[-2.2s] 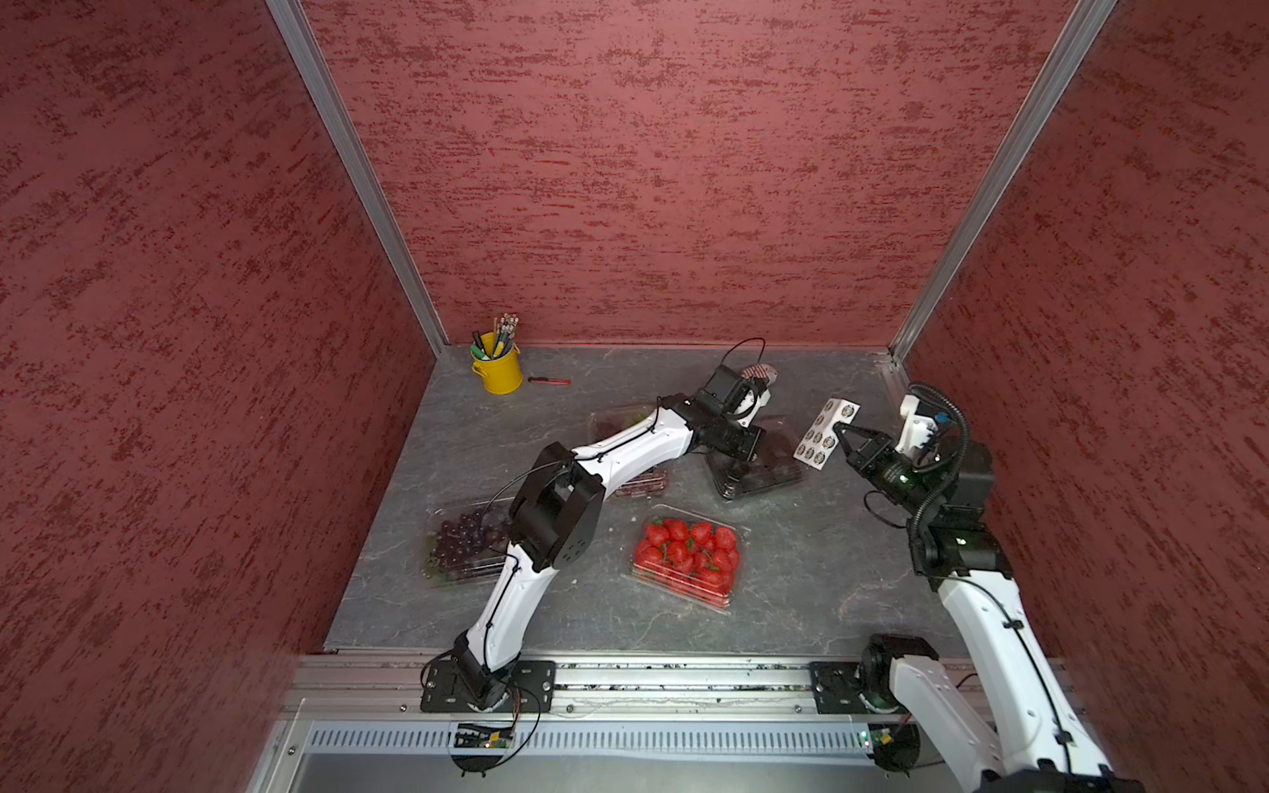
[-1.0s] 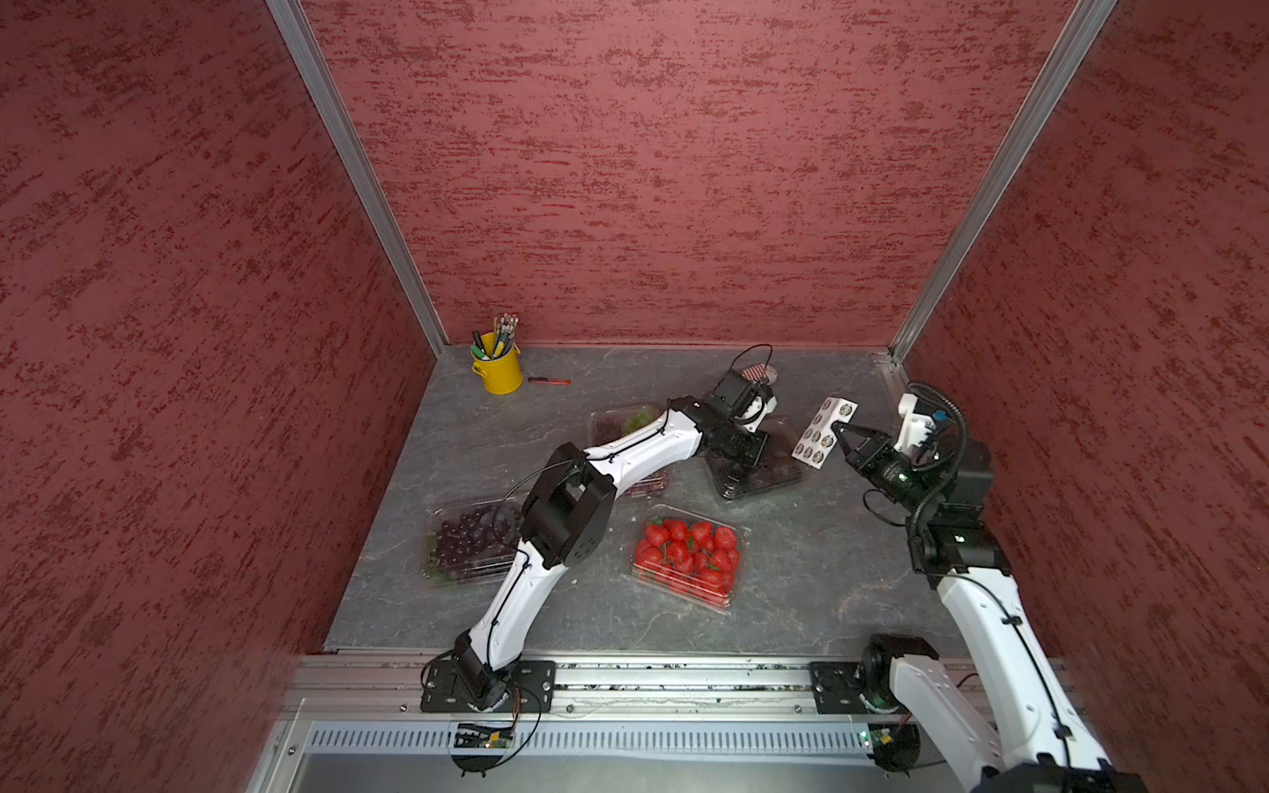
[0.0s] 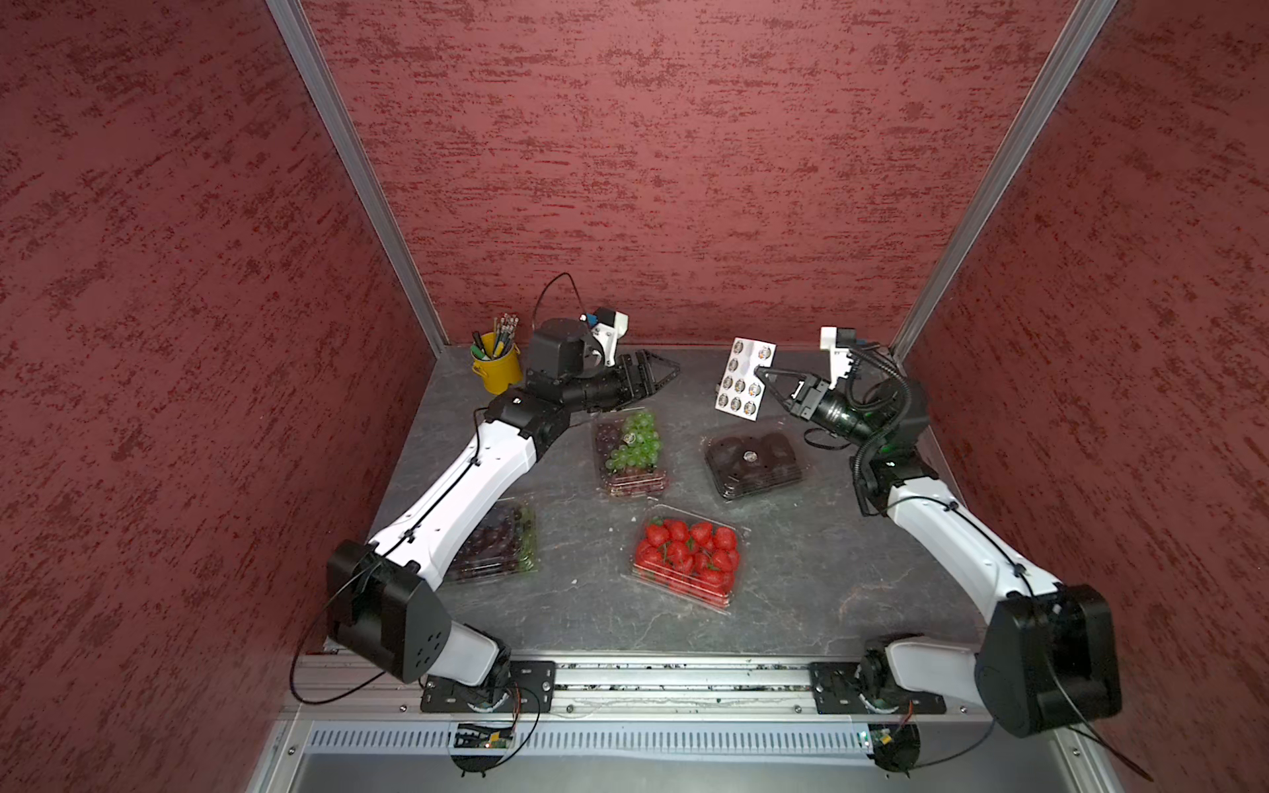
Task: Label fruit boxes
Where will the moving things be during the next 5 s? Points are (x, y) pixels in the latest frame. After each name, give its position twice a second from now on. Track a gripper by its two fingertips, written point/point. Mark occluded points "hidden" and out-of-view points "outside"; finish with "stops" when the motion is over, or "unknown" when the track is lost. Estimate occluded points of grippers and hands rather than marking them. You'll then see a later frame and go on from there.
white sticker sheet: (746, 377) (695, 362) (682, 359) stops
round fruit sticker: (728, 383) (679, 369) (664, 366) stops
robot's left gripper: (655, 380)/(679, 368) (649, 370)/(659, 359) (664, 363)/(668, 358) (673, 357)/(673, 357) stops
robot's right gripper: (756, 370)/(756, 370) (707, 349)/(707, 349) (700, 347)/(700, 347) stops

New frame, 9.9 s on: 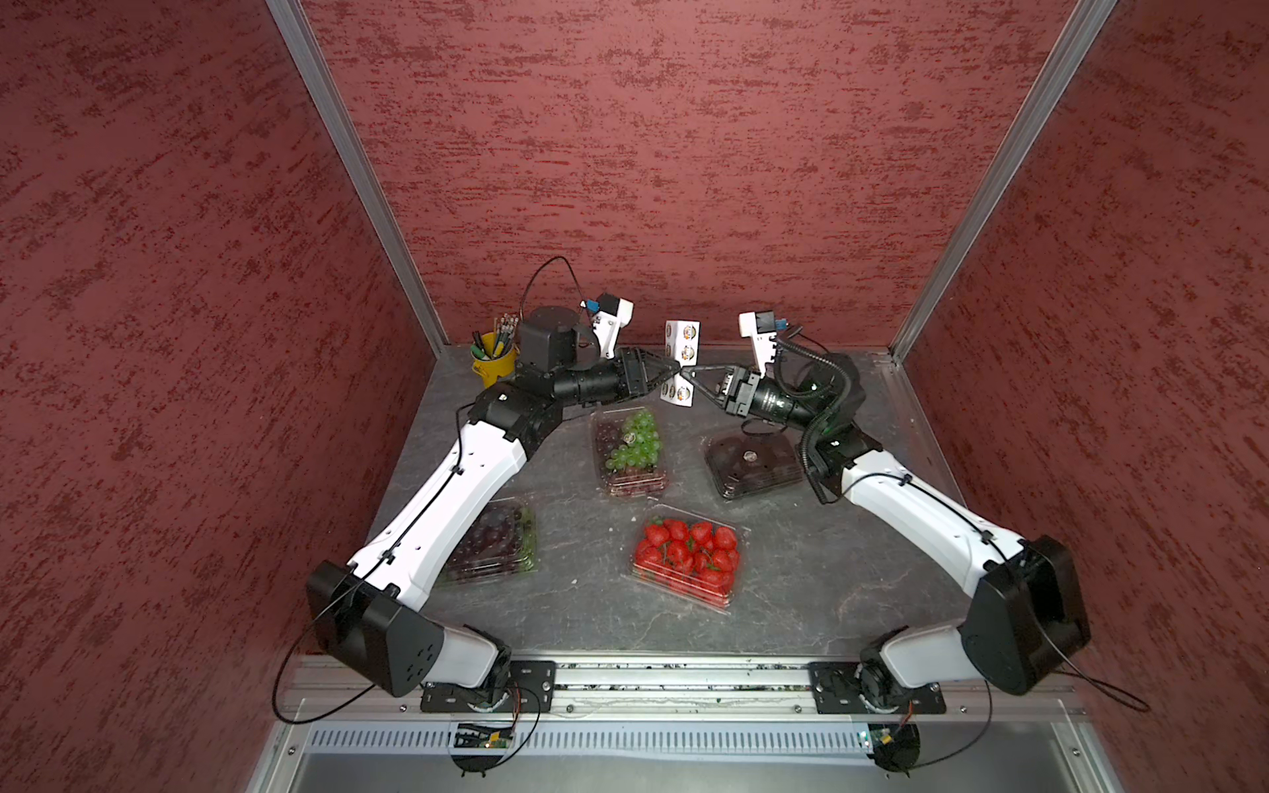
robot's left gripper: (669, 371)/(679, 367) (667, 373)/(674, 371) (671, 371)/(677, 369) (676, 371)/(676, 371) (653, 370)/(653, 370) (648, 378)/(658, 374) (659, 379)/(670, 374) (665, 376)/(665, 376) (657, 375)/(657, 375) stops

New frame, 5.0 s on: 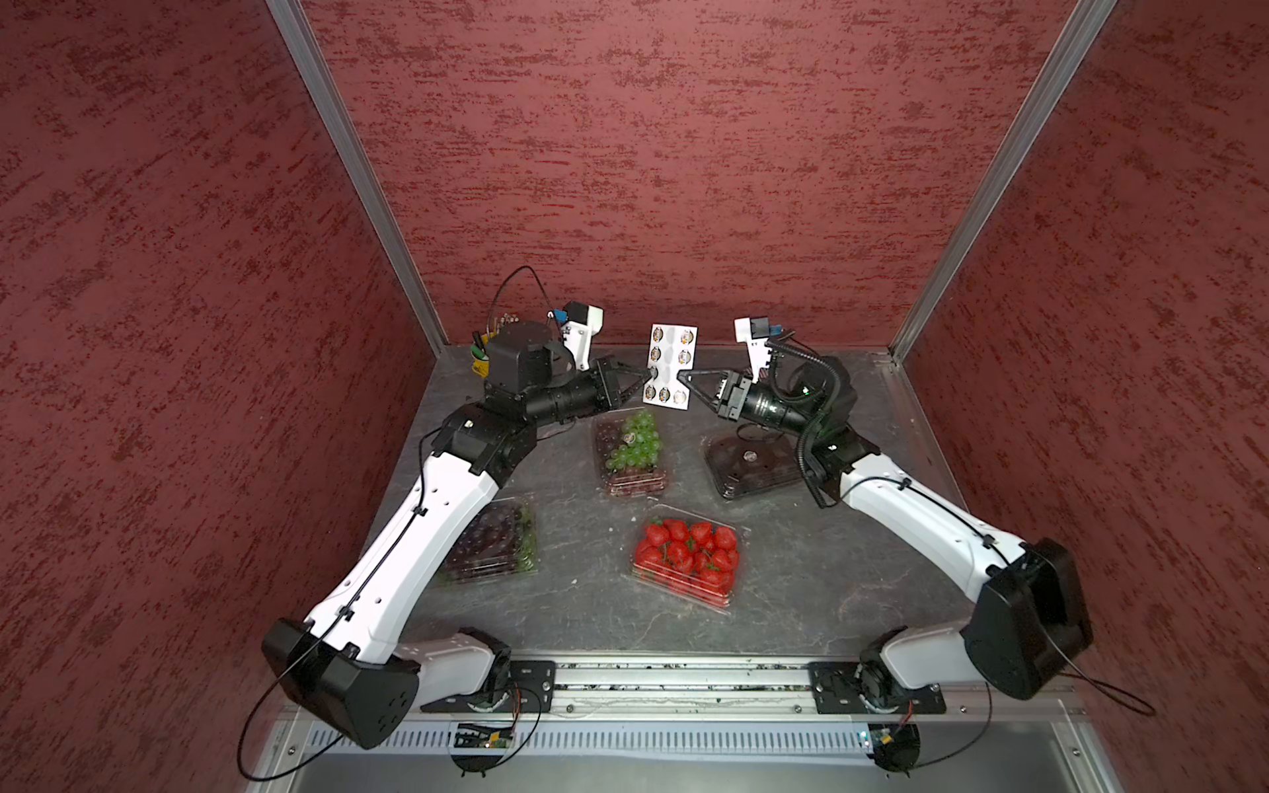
white sticker sheet: (670, 367) (683, 374) (710, 391) (717, 404) (713, 410) stops
round fruit sticker: (646, 375) (653, 400) (666, 442) hidden hidden hidden hidden hidden hidden (486, 533) (486, 533)
robot's left gripper: (649, 374)/(649, 374) (655, 391)/(655, 391) (658, 465)/(658, 465) (551, 489)/(551, 489) (492, 518)/(493, 518) (483, 528)/(483, 528) (485, 533)/(485, 533) (484, 535)/(491, 530) (490, 532)/(498, 526) (500, 523)/(507, 517) (532, 494)/(547, 481)
robot's right gripper: (680, 373)/(680, 373) (690, 377)/(690, 377) (722, 403)/(722, 403) (723, 415)/(723, 415) (721, 421)/(721, 421) stops

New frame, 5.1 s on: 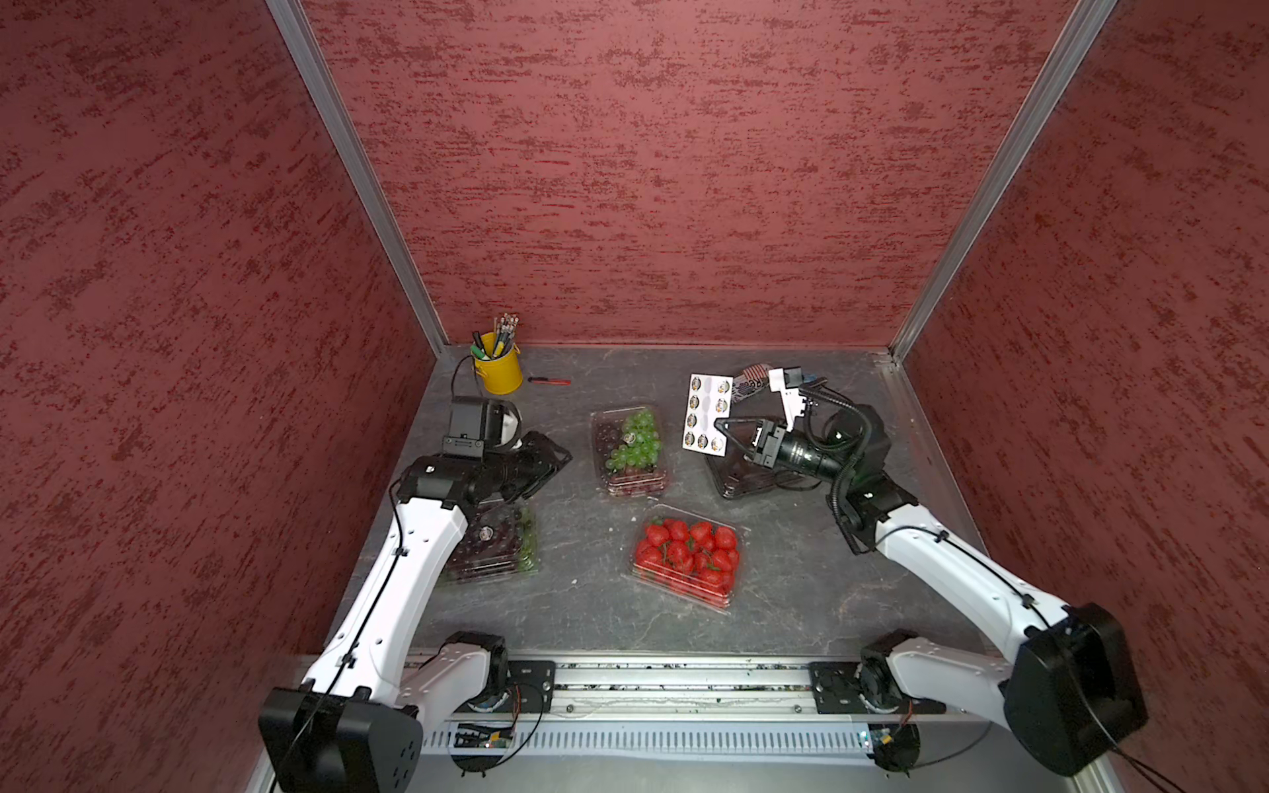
white sticker sheet: (708, 414) (694, 379) (693, 362) (693, 358) (690, 356) (690, 353) (699, 353) stops
robot's left gripper: (554, 471)/(569, 457) (619, 405)/(634, 386) (667, 386)/(674, 375) (688, 383)/(689, 382) (684, 374)/(684, 374) (688, 373)/(688, 373) (699, 376)/(699, 376) stops
robot's right gripper: (715, 423)/(715, 423) (706, 385)/(706, 385) (708, 367)/(708, 367) (709, 366)/(709, 366) (711, 375)/(707, 375) stops

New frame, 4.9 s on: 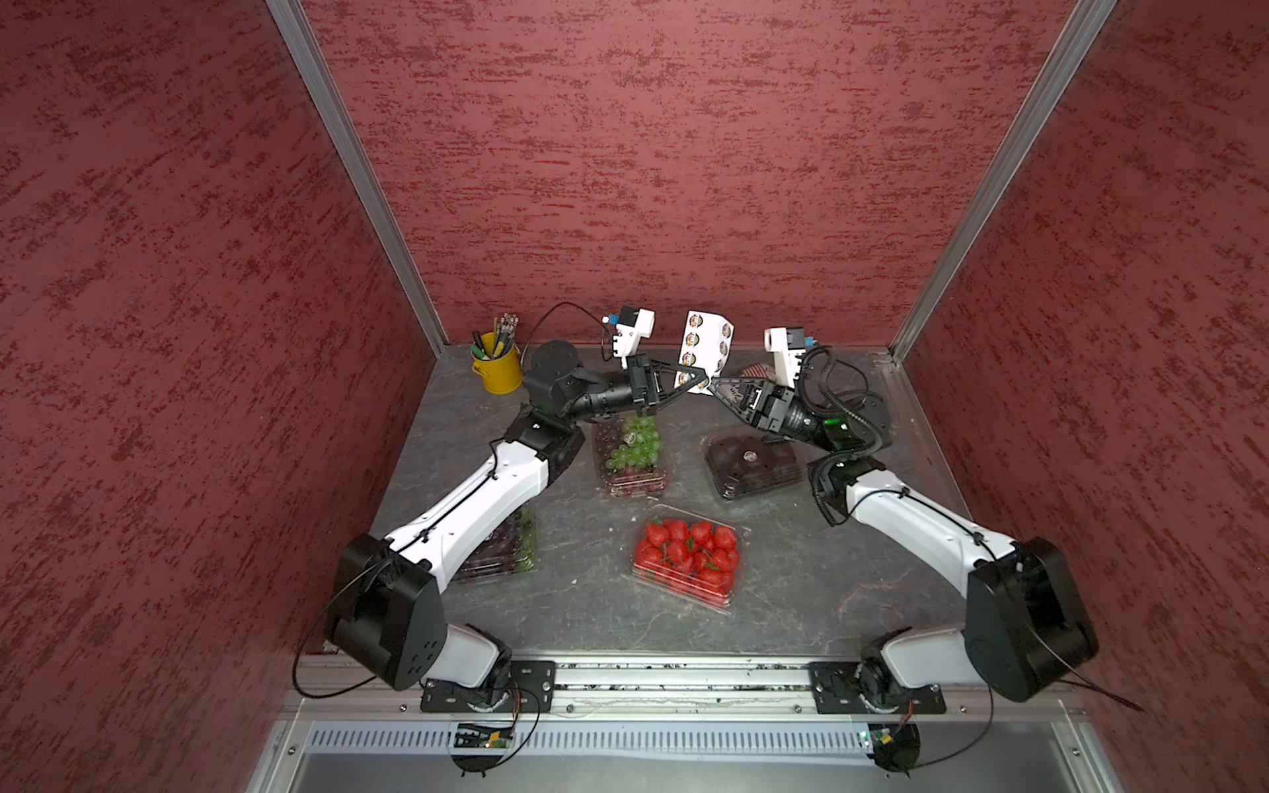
white sticker sheet: (704, 353) (704, 353) (702, 353) (700, 354) (697, 356) (694, 360) (690, 365) stops
robot's left gripper: (705, 375)/(705, 375) (705, 375)/(705, 375) (708, 377)/(708, 376) (686, 374)/(688, 369) (666, 385)/(677, 377) (670, 395)/(684, 388) (674, 397)/(683, 393) (676, 395)/(677, 395) stops
robot's right gripper: (707, 381)/(707, 381) (707, 382)/(707, 382) (706, 382)/(706, 382) (706, 385)/(706, 385) (703, 382)/(703, 382) (690, 394)/(690, 394) stops

